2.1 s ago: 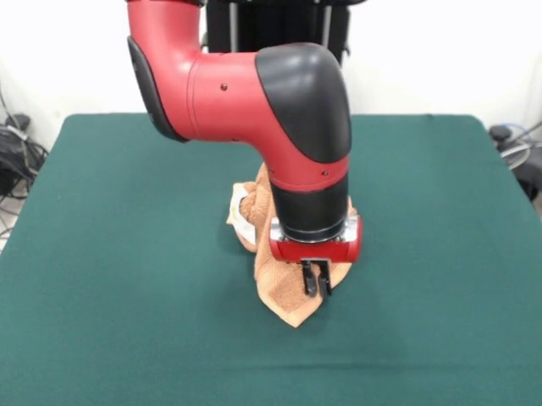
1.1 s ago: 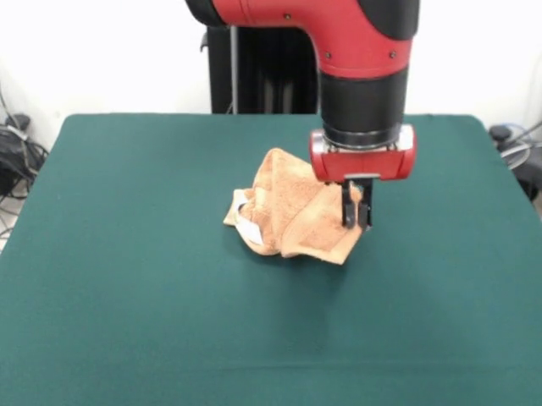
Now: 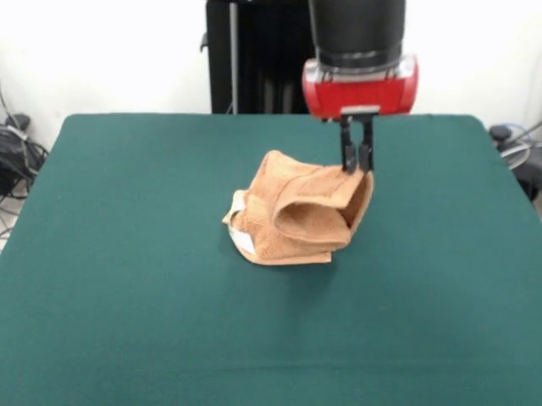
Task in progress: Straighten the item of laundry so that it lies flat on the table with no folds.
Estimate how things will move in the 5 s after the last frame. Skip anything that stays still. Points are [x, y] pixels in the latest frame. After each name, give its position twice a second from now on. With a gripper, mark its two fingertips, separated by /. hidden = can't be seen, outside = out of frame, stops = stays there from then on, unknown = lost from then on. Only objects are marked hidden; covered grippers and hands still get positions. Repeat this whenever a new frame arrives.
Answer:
orange towel: [298, 209] [326, 209] [334, 207] [344, 208] [371, 199] [381, 193] [377, 189] [368, 184] [350, 178] [342, 178] [335, 171]
robot gripper: [351, 172]/[365, 172] [384, 123]/[400, 122] [393, 115]/[408, 114] [397, 108]/[413, 107] [420, 61]/[436, 59] [432, 36]/[448, 33] [417, 31]/[433, 29] [391, 24]/[407, 22] [353, 19]/[366, 19] [334, 32]/[346, 34] [306, 26]/[317, 30]

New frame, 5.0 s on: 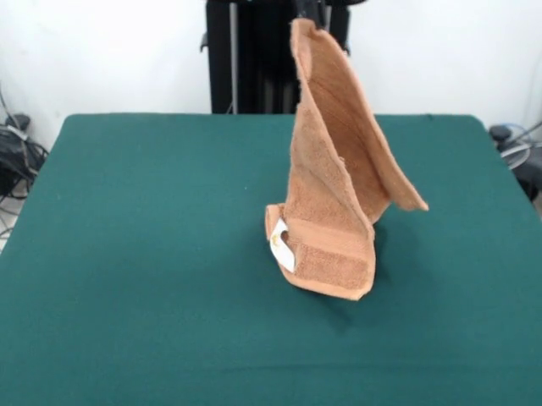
orange towel: [335, 171] [319, 170] [312, 173] [304, 169] [294, 161] [298, 161] [294, 159] [282, 168] [277, 176] stops
robot gripper: [306, 26]/[317, 30] [264, 36]/[275, 39] [243, 56]/[253, 60] [232, 68]/[241, 72] [213, 72]/[223, 75] [223, 70]/[232, 74] [216, 74]/[225, 77] [199, 76]/[209, 78] [206, 83]/[217, 84] [231, 89]/[242, 89] [268, 100]/[279, 100]

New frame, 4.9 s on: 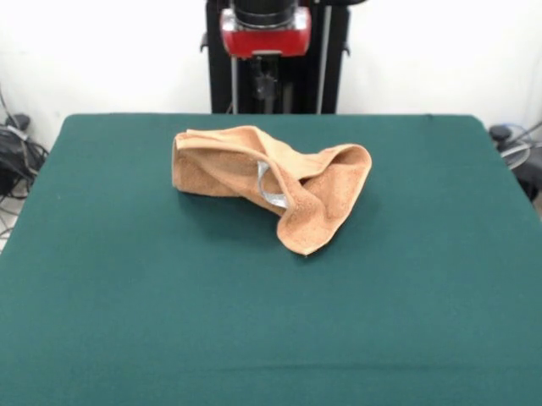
orange towel: [277, 179] [277, 179] [277, 179] [277, 179] [277, 179] [277, 179] [277, 180] [277, 181] [278, 182] [277, 184] [273, 191]
robot gripper: [261, 98]/[271, 98] [299, 109]/[310, 109] [311, 126]/[322, 126] [315, 147]/[327, 146] [316, 158]/[328, 157] [313, 162]/[329, 162] [300, 163]/[333, 162] [293, 174]/[331, 173] [291, 187]/[330, 187] [292, 200]/[333, 203] [299, 208]/[340, 215]

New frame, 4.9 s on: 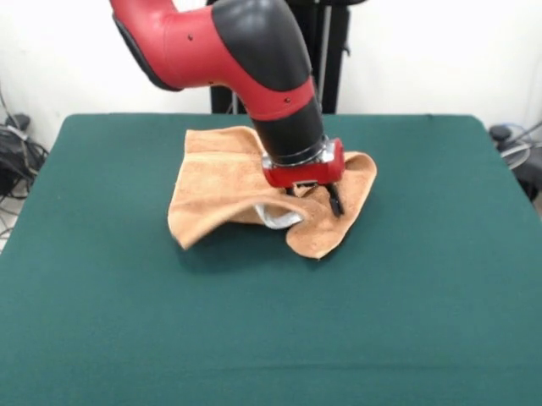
orange towel: [274, 189] [273, 198] [273, 201] stops
robot gripper: [297, 208]/[339, 215] [305, 208]/[347, 215] [313, 212]/[357, 210] [333, 210]/[379, 204] [340, 204]/[387, 198] [337, 202]/[383, 197] [323, 202]/[369, 198] [303, 203]/[347, 199] [292, 197]/[335, 195] [309, 187]/[350, 185] [324, 191]/[363, 188]

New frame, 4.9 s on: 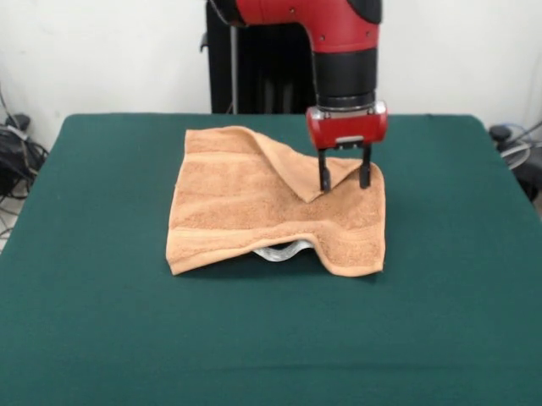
robot gripper: [326, 191]/[365, 188] [317, 191]/[353, 189] [318, 191]/[354, 189] [323, 190]/[359, 187] [328, 187]/[363, 185] [329, 187]/[364, 185] [331, 188]/[355, 187] [331, 189]/[345, 188] [330, 189]/[341, 189] [333, 184]/[344, 184] [337, 162]/[348, 162]

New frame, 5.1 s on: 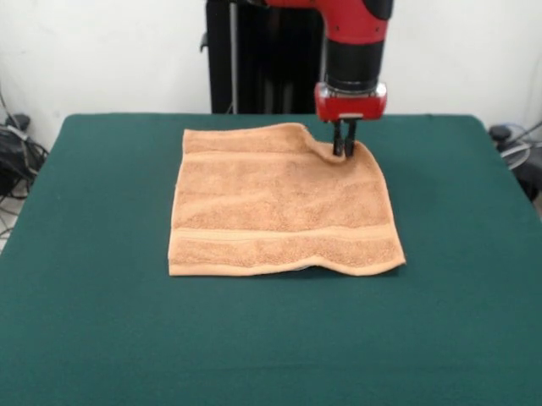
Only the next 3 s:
robot gripper: [338, 156]/[349, 156] [340, 140]/[352, 141] [328, 138]/[361, 140] [328, 134]/[361, 137] [328, 110]/[362, 111] [335, 95]/[371, 95] [340, 93]/[377, 94]

